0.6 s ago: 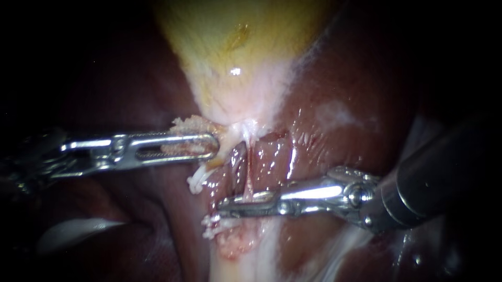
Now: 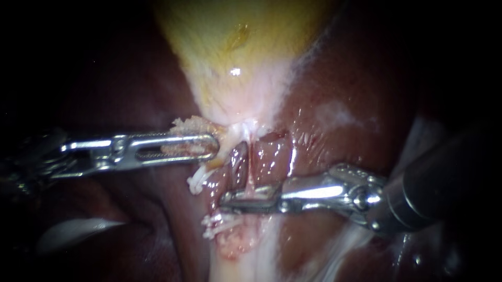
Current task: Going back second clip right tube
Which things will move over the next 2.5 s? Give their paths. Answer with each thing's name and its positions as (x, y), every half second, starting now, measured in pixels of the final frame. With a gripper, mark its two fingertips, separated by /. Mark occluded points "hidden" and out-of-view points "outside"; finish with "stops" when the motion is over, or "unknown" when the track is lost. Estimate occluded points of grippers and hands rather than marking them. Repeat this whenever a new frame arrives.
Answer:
white surgical clip: (246, 201) (247, 196) (252, 194) (252, 194) (253, 194) (256, 193)
white surgical clip: (199, 179) (200, 179) (201, 180) (201, 180) (205, 181) (219, 182)
left gripper: (219, 146)/(217, 143) (219, 147)/(217, 143) (219, 148)/(217, 144) (220, 148)/(218, 144) (226, 148)/(223, 144) (240, 148)/(238, 144)
right gripper: (223, 197)/(220, 207) (234, 183)/(223, 214) (260, 166)/(248, 204) (287, 147)/(288, 195) (303, 140)/(305, 189) (307, 140)/(308, 189)

